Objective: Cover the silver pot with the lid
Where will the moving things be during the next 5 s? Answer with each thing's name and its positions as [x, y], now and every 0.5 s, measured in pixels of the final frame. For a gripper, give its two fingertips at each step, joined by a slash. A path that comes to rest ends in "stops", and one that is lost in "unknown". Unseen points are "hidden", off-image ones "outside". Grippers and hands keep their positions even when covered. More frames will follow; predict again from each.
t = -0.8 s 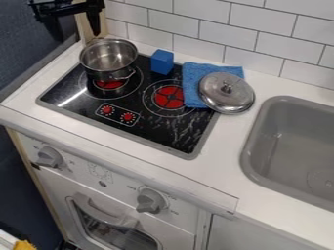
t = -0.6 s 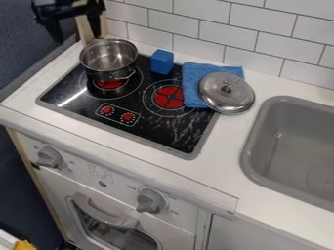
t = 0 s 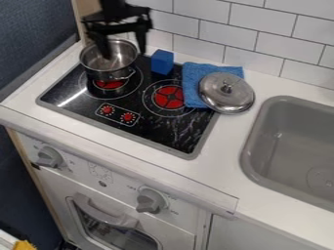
silver pot lid: [226, 93] [226, 93] [226, 93] [226, 93] [226, 93] [227, 94] [227, 94] [224, 84] [186, 66] [140, 54] [110, 49]
black robot gripper: [108, 59]/[143, 54] [165, 55]/[201, 57] [216, 61]/[251, 70] [212, 74]/[246, 84] [212, 91]/[242, 98] [219, 90]/[234, 95] [220, 90]/[232, 94] [218, 80]/[230, 84] [179, 62]/[192, 64] [133, 51]/[146, 51] [103, 46]/[115, 45]

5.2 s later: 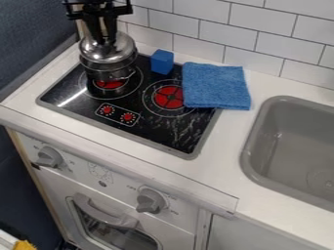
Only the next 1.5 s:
silver pot lid: [107, 48] [106, 51] [109, 56] [109, 57]
black robot gripper: [101, 45]/[112, 43] [100, 49]/[111, 46] [103, 55]/[114, 53] [101, 56]/[122, 51]

